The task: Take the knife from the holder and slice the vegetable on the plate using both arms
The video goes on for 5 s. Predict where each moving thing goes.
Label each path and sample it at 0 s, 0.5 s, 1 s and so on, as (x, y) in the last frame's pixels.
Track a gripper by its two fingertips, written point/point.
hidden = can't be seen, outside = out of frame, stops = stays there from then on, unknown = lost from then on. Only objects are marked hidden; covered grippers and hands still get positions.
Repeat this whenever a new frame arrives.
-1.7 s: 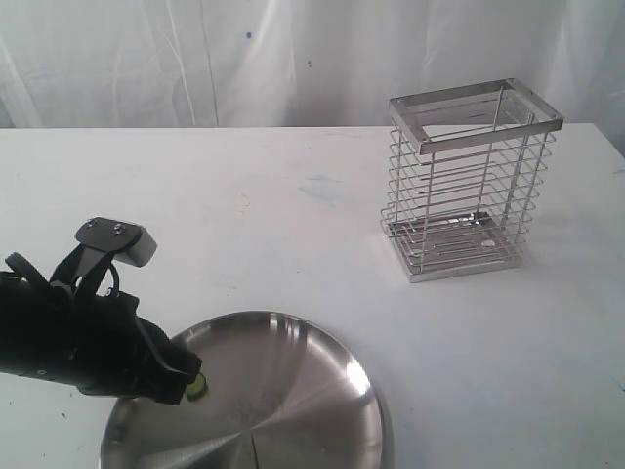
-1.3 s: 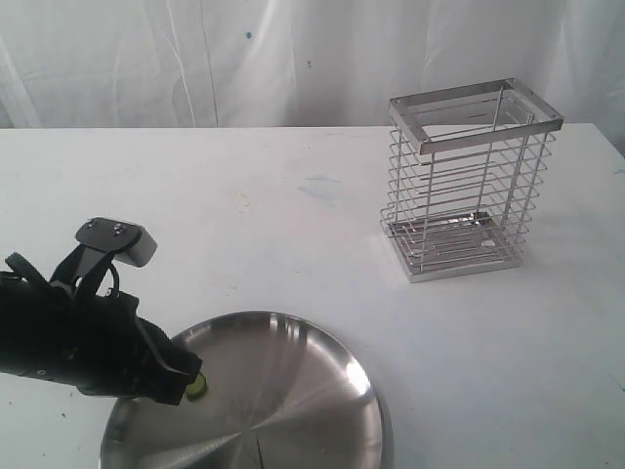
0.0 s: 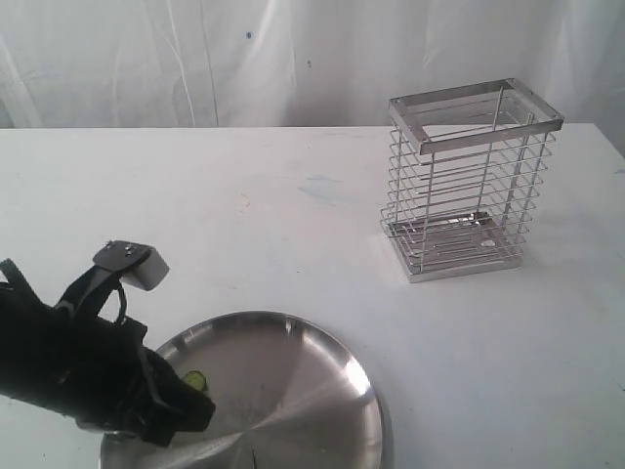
black knife: (254, 461) (253, 461) (251, 461) (256, 460) (264, 458) (271, 458) (271, 461) (272, 463) (278, 456) (292, 433) (297, 418)
left gripper: (214, 406)/(205, 426) (230, 452)/(220, 462) outside outside outside outside outside outside (247, 360)/(243, 377) (244, 343)/(241, 362) (236, 310)/(235, 327)

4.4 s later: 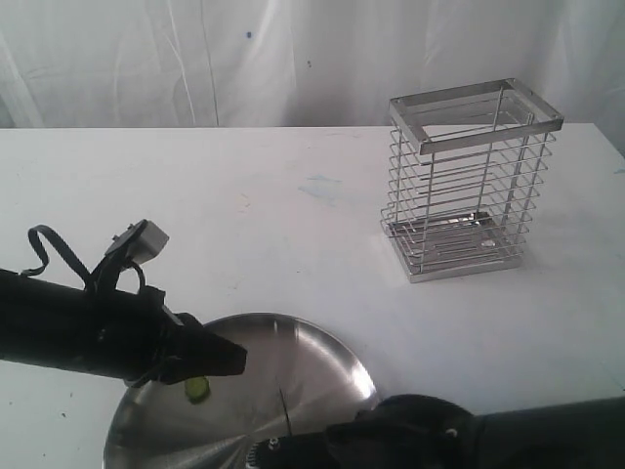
black knife: (290, 438) (298, 415) (295, 427) (293, 440) (291, 449) (290, 449) (290, 450) (294, 454) (292, 454) (286, 452) (293, 451)
left gripper: (246, 352)/(243, 370) (236, 310)/(234, 326) (237, 310)/(235, 327) (238, 311)/(236, 328) (244, 325)/(242, 343) (272, 391)/(269, 410) (294, 444)/(290, 464) (292, 446)/(287, 464) (292, 429)/(286, 449) (295, 382)/(290, 402) (293, 390)/(288, 411)

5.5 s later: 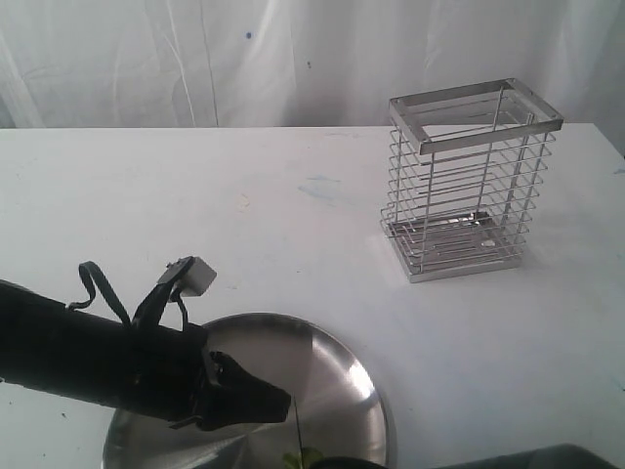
round steel plate: (245, 428) (245, 428) (245, 428) (245, 428) (245, 428) (243, 429) (242, 429) (240, 430) (240, 441) (243, 454) (248, 455)
left gripper: (291, 398)/(285, 419) (290, 413)/(284, 434) (294, 423)/(289, 444) (301, 428)/(296, 449) (298, 410)/(293, 430) (307, 419)/(300, 439) (317, 428)/(307, 448) (326, 437)/(314, 456) (325, 442)/(316, 461) (327, 446)/(319, 464) (329, 407)/(319, 427)

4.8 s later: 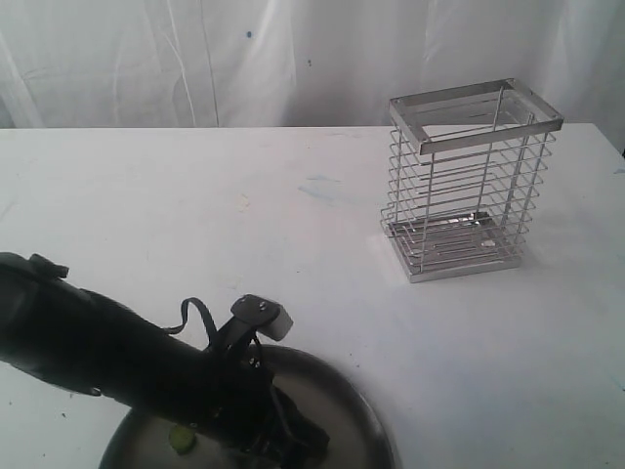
round steel plate: (245, 459) (253, 449) (303, 416) (302, 416) (302, 416) (302, 416) (286, 393) (270, 364) stops
round cucumber slice: (182, 438) (190, 417) (227, 430) (227, 430) (227, 430) (227, 430) (214, 400) (203, 370) stops
green cucumber piece: hidden (351, 462) (377, 382) (377, 382) (377, 382) (377, 382) (359, 356) (339, 322) stops
black knife: hidden (392, 438) (393, 422) (361, 379) (366, 324) (403, 254) (415, 230) (395, 250) (374, 290) (352, 330) (368, 326)
left gripper: (328, 439)/(319, 457) (330, 360)/(318, 381) (313, 294)/(309, 309) (293, 300)/(288, 316) (281, 321)/(275, 338) (268, 351)/(262, 368) (263, 308)/(256, 323) (244, 236)/(240, 257) (285, 253)/(280, 272) (325, 270)/(320, 287) (328, 276)/(324, 293)
right gripper: outside outside outside (356, 461)/(376, 467) (383, 427)/(404, 441) (429, 365)/(452, 388) (439, 350)/(462, 373) (413, 363)/(436, 388) (390, 383)/(412, 405) (366, 403)/(388, 422) (383, 388)/(406, 408)

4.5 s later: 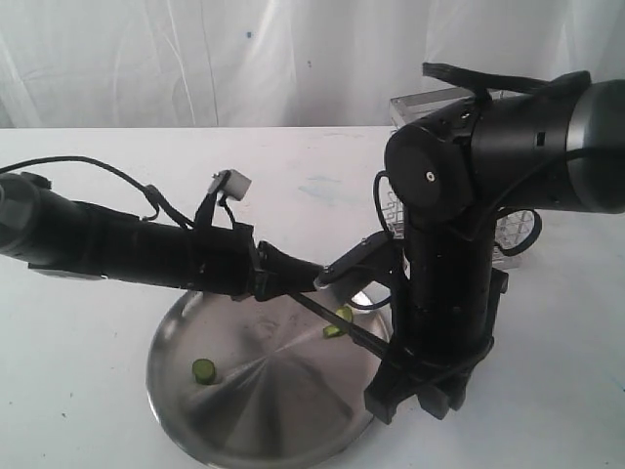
black knife: (352, 330) (368, 326) (386, 326) (410, 346) (400, 343) (394, 332) (391, 346) (391, 346) (391, 346) (392, 348) (394, 351)
left gripper: (325, 270)/(320, 287) (328, 276)/(324, 293) (330, 282)/(326, 298) (328, 282)/(324, 299) (327, 283)/(323, 300) (327, 283)/(323, 300) (328, 283)/(324, 300) (361, 325)/(356, 339) (362, 323)/(357, 338) (368, 319)/(362, 335) (373, 315)/(367, 332)
right gripper: (366, 403)/(388, 422) (383, 388)/(406, 408) (404, 384)/(428, 404) (443, 420)/(469, 440) (431, 417)/(455, 437) (422, 409)/(445, 428) (420, 435)/(442, 453) (418, 434)/(441, 452) (418, 434)/(441, 452) (420, 437)/(443, 456) (422, 441)/(444, 460)

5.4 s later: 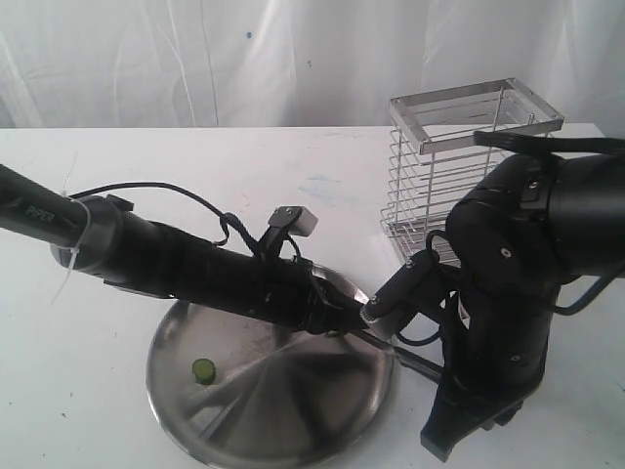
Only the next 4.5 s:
black knife: (394, 351) (396, 357) (396, 357) (393, 350) (388, 346) (387, 353) (388, 362) stops
left gripper: (371, 313)/(365, 329) (376, 315)/(368, 331) (373, 312)/(364, 327) (367, 307)/(357, 323) (359, 313)/(350, 330) (353, 308)/(347, 323) (348, 281)/(344, 297) (359, 301)/(355, 317) (376, 337)/(370, 353) (369, 334)/(362, 349)
right gripper: (422, 441)/(444, 460) (426, 449)/(449, 467) (425, 449)/(449, 467) (419, 442)/(441, 461) (410, 438)/(433, 457) (411, 446)/(433, 461) (416, 460)/(438, 467) stops

